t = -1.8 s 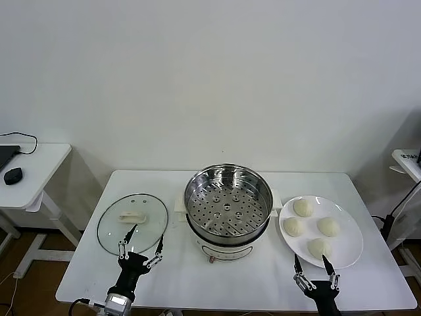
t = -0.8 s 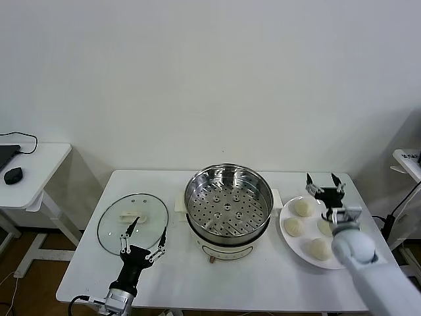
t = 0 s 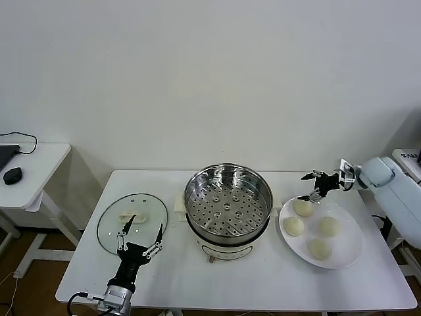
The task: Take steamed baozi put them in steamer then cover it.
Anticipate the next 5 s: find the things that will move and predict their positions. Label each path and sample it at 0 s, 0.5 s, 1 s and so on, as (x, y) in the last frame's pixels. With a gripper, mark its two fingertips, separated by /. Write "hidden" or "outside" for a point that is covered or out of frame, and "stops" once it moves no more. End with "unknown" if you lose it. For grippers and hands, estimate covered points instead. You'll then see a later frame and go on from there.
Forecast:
white baozi: (303, 207) (303, 207) (303, 207) (303, 205) (277, 178) (251, 168) (234, 180) (229, 187) stops
robot's left gripper: (133, 215)/(162, 224) (131, 215)/(160, 223) (131, 215)/(160, 224) (131, 213)/(160, 221) (130, 211)/(160, 220) (128, 210)/(158, 218) stops
robot's right gripper: (308, 188)/(310, 209) (309, 194)/(314, 214) (305, 198)/(310, 216) (302, 184)/(310, 201) (264, 156)/(280, 169) (233, 169)/(253, 176) (223, 182)/(243, 187) (222, 180)/(245, 187) (260, 158)/(277, 177) (293, 184)/(303, 205) (294, 207)/(302, 229)

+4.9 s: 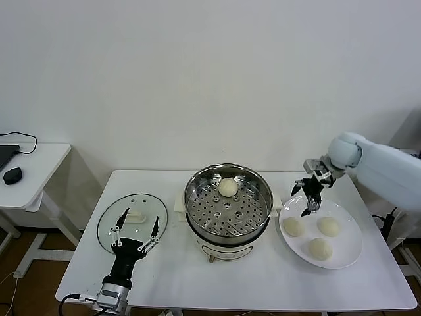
white baozi: (294, 226) (294, 226) (294, 226) (277, 209) (260, 192) (236, 188) (213, 202) (208, 207) stops
robot's right gripper: (294, 203)/(302, 225) (292, 216)/(299, 238) (295, 217)/(299, 235) (297, 193)/(303, 210) (260, 171)/(269, 188) (220, 186)/(228, 203) (206, 197)/(213, 213) (208, 188)/(217, 211) (264, 172)/(274, 195) (312, 204)/(324, 227) (318, 231)/(330, 254)

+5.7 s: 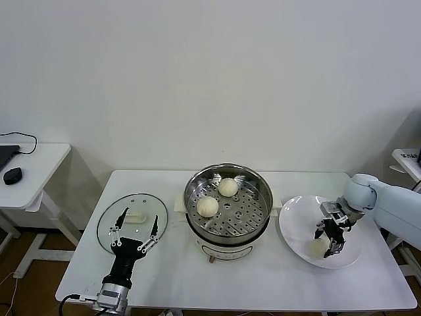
white baozi: (320, 248) (313, 226) (280, 190) (244, 199) (238, 217) (235, 224) stops
white baozi: (329, 226) (329, 226) (329, 226) (329, 226) (329, 226) (329, 226) (329, 226) (329, 226) (329, 226) (329, 226) (324, 215)
robot's right gripper: (319, 238)/(328, 256) (306, 205)/(318, 222) (260, 179)/(278, 192) (232, 206)/(254, 209) (229, 221)/(249, 219) (224, 227)/(250, 222) (238, 187)/(265, 193) (305, 167)/(321, 188) (329, 199)/(337, 221) (330, 212)/(336, 233) (330, 217)/(335, 237)

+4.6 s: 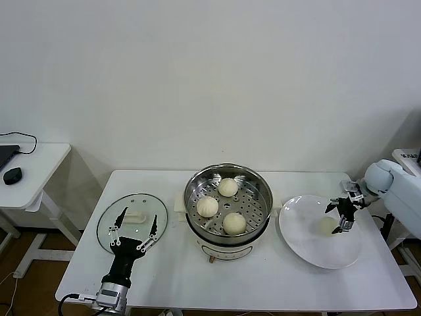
white baozi: (329, 226) (323, 212) (317, 197) (288, 180) (256, 187) (252, 197) (253, 201) stops
robot's left gripper: (125, 207)/(156, 215) (126, 207)/(156, 215) (128, 205)/(159, 213) (130, 204)/(161, 212) (127, 204)/(158, 212) (126, 204)/(157, 212) (126, 204)/(157, 212) (125, 203)/(156, 211) (123, 197)/(155, 206) (118, 190)/(147, 200) (126, 199)/(140, 213)
robot's right gripper: (329, 214)/(335, 235) (331, 218)/(336, 236) (321, 193)/(328, 209) (278, 171)/(287, 187) (253, 182)/(262, 197) (252, 192)/(260, 207) (252, 191)/(262, 209) (241, 180)/(251, 202) (222, 117)/(215, 143) (298, 101)/(271, 113) (345, 151)/(315, 154)

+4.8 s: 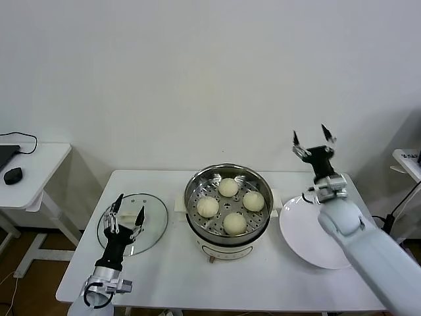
glass lid with white handle: (133, 224) (133, 224) (133, 224) (133, 224) (133, 224) (132, 224) (126, 218) (131, 191) (158, 188) (191, 192) (223, 197)
robot's left gripper: (122, 194)/(144, 207) (131, 208)/(138, 222) (130, 207)/(134, 221) (132, 201)/(135, 215) (132, 196)/(136, 209) (132, 201)/(133, 205) (127, 198)/(128, 200) (121, 166)/(123, 168) (177, 156)/(179, 158) (218, 161)/(219, 164) (232, 168)/(232, 171)
robot's right gripper: (332, 132)/(303, 137) (353, 173)/(323, 173) (354, 191)/(324, 190) (357, 197)/(327, 195) (356, 199)/(326, 197) (354, 200)/(324, 199) (350, 199)/(321, 198) (351, 198)/(322, 197) (350, 204)/(321, 202) (347, 204)/(319, 203) (346, 204)/(318, 203)

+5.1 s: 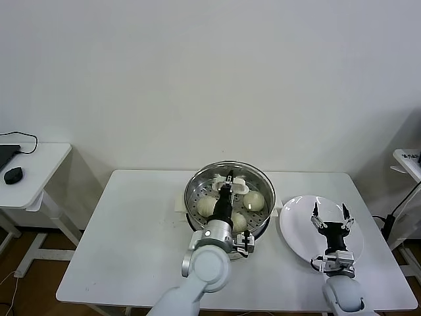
robot's left gripper: (232, 169)/(232, 172) (233, 171)/(233, 174) (232, 171)/(232, 174) (231, 172)/(231, 175) (231, 170)/(230, 177) (228, 164)/(228, 181) (220, 169)/(223, 189) (188, 152)/(205, 173) (152, 160)/(179, 171) (142, 178)/(169, 186) (140, 192)/(167, 199)
robot's right gripper: (345, 204)/(318, 203) (345, 204)/(318, 202) (346, 203)/(318, 201) (347, 202)/(319, 201) (348, 202)/(320, 200) (347, 201)/(320, 199) (347, 199)/(319, 197) (340, 200)/(313, 199) (337, 206)/(310, 204) (336, 214)/(310, 212) (334, 219)/(308, 217)

